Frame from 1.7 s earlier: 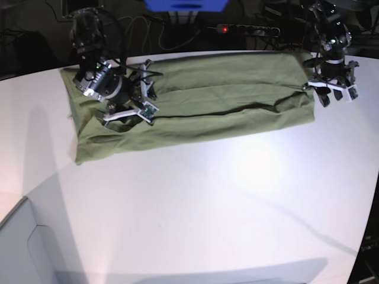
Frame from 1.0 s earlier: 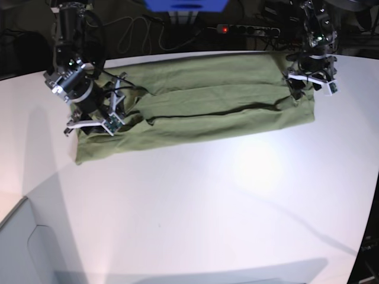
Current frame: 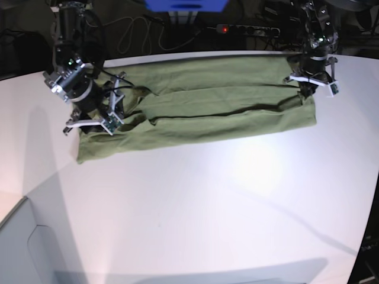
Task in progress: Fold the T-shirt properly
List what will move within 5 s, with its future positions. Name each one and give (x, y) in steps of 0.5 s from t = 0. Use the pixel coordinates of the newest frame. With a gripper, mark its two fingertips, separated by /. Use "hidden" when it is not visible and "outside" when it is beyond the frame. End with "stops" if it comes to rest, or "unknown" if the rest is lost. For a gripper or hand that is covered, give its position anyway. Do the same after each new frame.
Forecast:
green T-shirt: (186, 102) (186, 103) (187, 104) (189, 105) (190, 107) (192, 108) (180, 110) (165, 111) (159, 111) (157, 111) (155, 110)
robot's left gripper: (318, 92)/(316, 93) (319, 95)/(318, 96) (319, 95)/(318, 96) (322, 103)/(320, 104) (325, 112)/(324, 113) (324, 111)/(322, 112) (285, 120)/(284, 121) (209, 125)/(206, 125) (180, 124)/(178, 123) (177, 123)/(166, 119) (194, 119)/(175, 113)
robot's right gripper: (117, 122)/(104, 133) (111, 139)/(97, 147) (110, 118)/(106, 121) (104, 115)/(99, 118) (102, 120)/(100, 121) (106, 115)/(105, 115) (109, 118)/(108, 118) (109, 118)/(109, 118) (109, 118)/(109, 118) (109, 119)/(109, 119) (100, 124)/(91, 130)

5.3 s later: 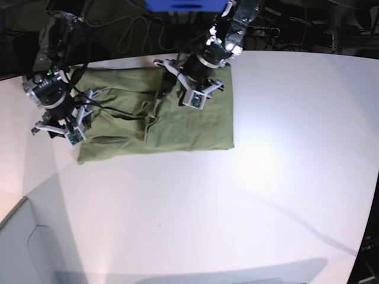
green T-shirt: (154, 110) (154, 110) (154, 110) (154, 110) (155, 110) (157, 111) (167, 114) (186, 110) (192, 110) stops
robot's left gripper: (189, 106)/(171, 101) (156, 100)/(140, 89) (216, 110)/(198, 102) (238, 112)/(220, 106) (236, 107)/(219, 102) (236, 107)/(219, 102) (236, 107)/(219, 101) (236, 106)/(219, 101) (236, 103)/(219, 98) (236, 102)/(218, 97) (235, 99)/(218, 94)
robot's right gripper: (85, 131)/(72, 138) (81, 119)/(60, 127) (86, 132)/(65, 136) (89, 129)/(69, 129) (103, 120)/(83, 122) (100, 120)/(98, 120) (130, 139)/(129, 140) (201, 122)/(200, 124) (215, 119)/(214, 120) (207, 124)/(192, 144) (165, 139)/(147, 152)

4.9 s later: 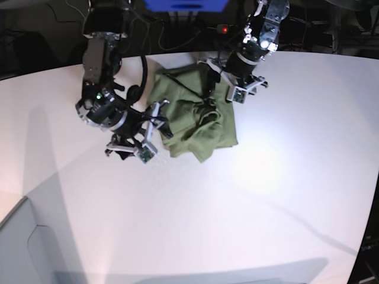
green T-shirt: (194, 110) (194, 110) (194, 110) (195, 107) (196, 105) (196, 102) stops
robot's left gripper: (235, 99)/(218, 94) (235, 99)/(218, 94) (235, 99)/(218, 94) (235, 98)/(218, 93) (235, 98)/(217, 93) (300, 101)/(281, 100) (292, 118)/(272, 119) (231, 131)/(203, 122) (237, 137)/(212, 129) (293, 134)/(268, 135) (286, 117)/(261, 119)
robot's right gripper: (166, 141)/(147, 155) (175, 133)/(158, 147) (172, 133)/(156, 145) (166, 128)/(163, 131) (190, 104)/(189, 105) (210, 72)/(204, 84) (193, 91)/(180, 112) (142, 118)/(123, 133) (141, 118)/(123, 133) (141, 118)/(123, 133) (153, 102)/(136, 118)

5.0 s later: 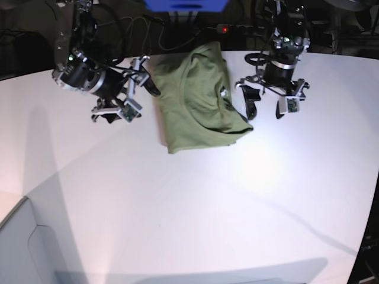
green T-shirt: (197, 101) (197, 101) (197, 101) (198, 101) (198, 101) (198, 101) (198, 104) (179, 125) (144, 104) (152, 108) (152, 108)
robot's left gripper: (286, 117)/(261, 119) (249, 108)/(225, 106) (246, 99)/(223, 97) (247, 99)/(224, 97) (251, 102)/(226, 99) (243, 99)/(221, 100) (233, 105)/(231, 105) (205, 146)/(203, 145) (156, 136)/(156, 132) (171, 179)/(163, 156) (275, 147)/(255, 135)
robot's right gripper: (153, 102)/(136, 118) (156, 105)/(139, 122) (161, 115)/(143, 131) (163, 131)/(163, 131) (167, 129)/(166, 130) (151, 135)/(151, 135) (103, 143)/(103, 143) (59, 140)/(59, 140) (53, 128)/(52, 128) (80, 122)/(80, 122) (106, 117)/(105, 117)

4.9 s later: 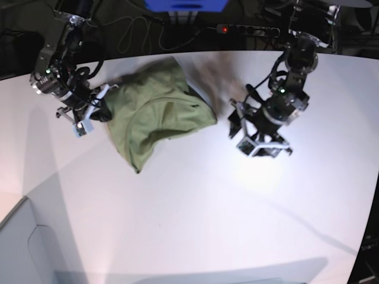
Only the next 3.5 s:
robot's left gripper: (256, 162)/(238, 147) (297, 124)/(276, 119) (298, 103)/(278, 99) (308, 53)/(308, 53) (278, 9)/(278, 9) outside (244, 3)/(244, 3) (238, 5)/(238, 5)
robot's right gripper: (104, 124)/(104, 124) (106, 100)/(106, 100) (107, 107)/(106, 107) (84, 53)/(84, 53) (106, 16)/(105, 16) (131, 8)/(131, 8) (111, 22)/(110, 22) (110, 26)/(110, 26)

